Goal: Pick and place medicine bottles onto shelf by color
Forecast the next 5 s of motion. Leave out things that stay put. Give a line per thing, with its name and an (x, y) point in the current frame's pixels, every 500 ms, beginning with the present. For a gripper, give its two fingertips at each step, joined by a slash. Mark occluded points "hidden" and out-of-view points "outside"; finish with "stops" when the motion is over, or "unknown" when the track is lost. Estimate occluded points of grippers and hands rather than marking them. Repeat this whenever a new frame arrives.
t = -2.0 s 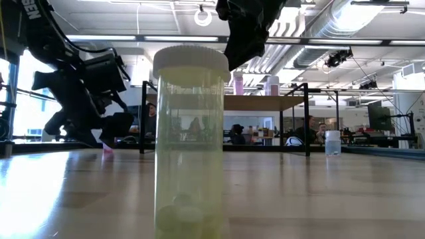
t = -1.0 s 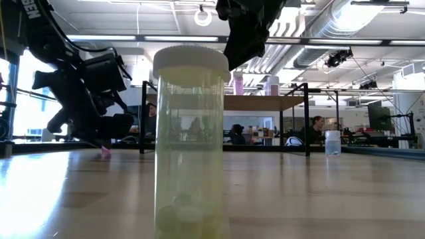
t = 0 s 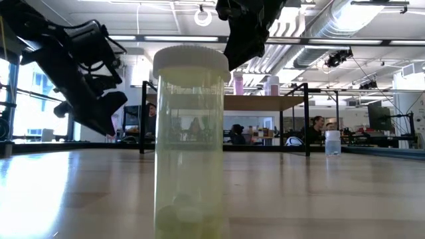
pink pill bottle: (110, 127) (106, 119) (114, 98) (123, 76) (138, 61) (163, 58) (184, 59) (186, 56) (189, 54) (193, 52) (198, 49)
robot's left gripper: (108, 134)/(113, 134) (103, 127)/(106, 127) (106, 121)/(107, 119) (120, 93)/(119, 89) (139, 69)/(138, 65) (163, 71)/(163, 69) (184, 76)/(184, 73) (189, 70)/(190, 67) (190, 68)/(192, 65) stops
robot's right gripper: (223, 65)/(227, 71) (223, 65)/(227, 71) (223, 63)/(226, 70) (209, 47)/(212, 57) (178, 5)/(182, 22) (171, 5)/(174, 22) (176, 29)/(178, 43) (181, 39)/(183, 50) (182, 42)/(183, 48) (182, 41)/(183, 46) (190, 37)/(191, 42)

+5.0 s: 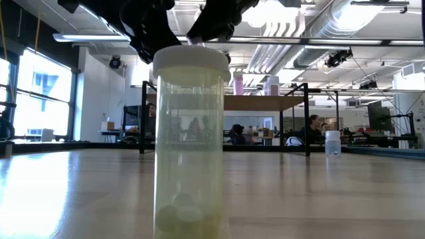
pink pill bottle: (198, 49) (216, 31) (239, 31) (239, 50) (239, 69) (239, 81) stops
robot's left gripper: (190, 67)/(192, 62) (187, 37)/(189, 29) (178, 27)/(182, 19) (181, 45)/(185, 38) (186, 51)/(191, 45) (186, 53)/(190, 47) (186, 52)/(190, 47) (186, 52)/(190, 47) (184, 55)/(188, 50) (184, 60)/(188, 54) (181, 70)/(184, 64)
robot's right gripper: (190, 37)/(191, 42) (209, 23)/(210, 25) (233, 20)/(235, 23) (231, 51)/(233, 53) (233, 67)/(237, 69) (235, 76)/(239, 77) (236, 77)/(240, 79) (235, 76)/(241, 79) (243, 59)/(249, 63) (280, 48)/(286, 53) (307, 73)/(316, 76)

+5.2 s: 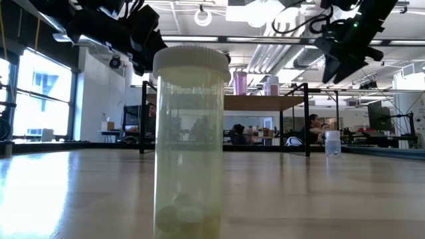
robot's left gripper: (181, 70)/(184, 64) (180, 72)/(183, 66) (180, 71)/(183, 65) (180, 72)/(183, 65) (180, 72)/(183, 65) (180, 72)/(183, 65) (180, 72)/(183, 65) (180, 72)/(183, 65) (179, 72)/(182, 66) (177, 77)/(180, 71) (177, 77)/(180, 71)
robot's right gripper: (323, 82)/(333, 83) (346, 100)/(358, 101) (337, 115)/(344, 115) (332, 116)/(337, 118) (330, 104)/(331, 104) (335, 126)/(331, 121) (334, 132)/(331, 126) (337, 133)/(334, 128) (341, 133)/(337, 128) (356, 112)/(354, 109) (344, 88)/(354, 86)

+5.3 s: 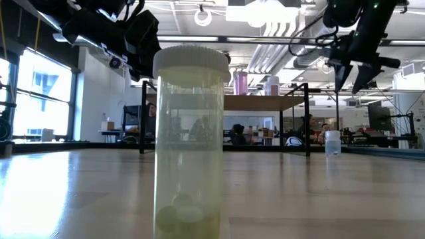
wooden shelf with black frame: (224, 119) (224, 119) (223, 119) (223, 119) (223, 119) (218, 119) stops
robot's right gripper: (338, 91)/(353, 93) (330, 105)/(347, 109) (322, 122)/(339, 126) (334, 123)/(351, 126) (326, 122)/(343, 126) (321, 121)/(337, 126) (317, 120)/(333, 125) (333, 123)/(346, 126) (336, 115)/(349, 119) (329, 127)/(344, 134) (326, 128)/(341, 133)

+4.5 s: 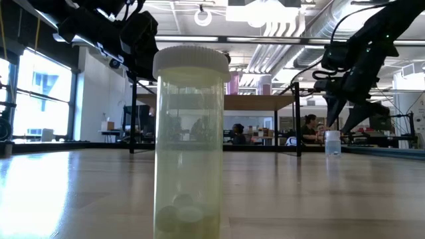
clear pill bottle with white cap: (333, 143) (333, 143) (333, 143) (334, 143) (337, 143) (339, 143) (332, 103) (314, 69) (293, 58) (275, 75) (271, 81)
robot's left gripper: (174, 81)/(177, 74) (174, 81)/(177, 74) (174, 80)/(177, 74) (174, 81)/(177, 74) (174, 81)/(177, 74) (174, 81)/(177, 74) (173, 83)/(175, 77) (165, 82)/(167, 76) (163, 73)/(165, 66) stops
robot's right gripper: (329, 127)/(344, 134) (326, 128)/(341, 133) (325, 128)/(341, 133) (324, 133)/(340, 136) (326, 138)/(343, 140) (332, 139)/(342, 140) (334, 107)/(343, 109) (313, 57)/(321, 60) (288, 51)/(295, 55) (270, 72)/(277, 75) (267, 79)/(273, 81)

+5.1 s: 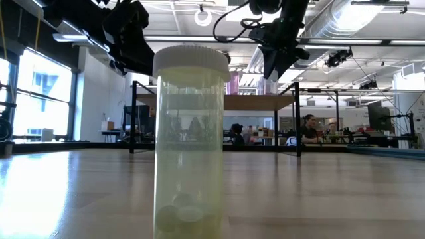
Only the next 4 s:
robot's left gripper: (162, 75)/(164, 68) (162, 75)/(163, 69) (162, 75)/(163, 69) (162, 75)/(163, 69) (163, 53)/(166, 45) (145, 56)/(150, 52) (128, 72)/(135, 69) (142, 55)/(145, 47) (150, 48)/(148, 35)
robot's right gripper: (267, 79)/(274, 81) (265, 79)/(272, 81) (265, 79)/(274, 82) (265, 71)/(274, 75) (262, 44)/(269, 48) (288, 44)/(295, 47) (297, 68)/(305, 75) (286, 23)/(287, 37) (292, 27)/(287, 46)

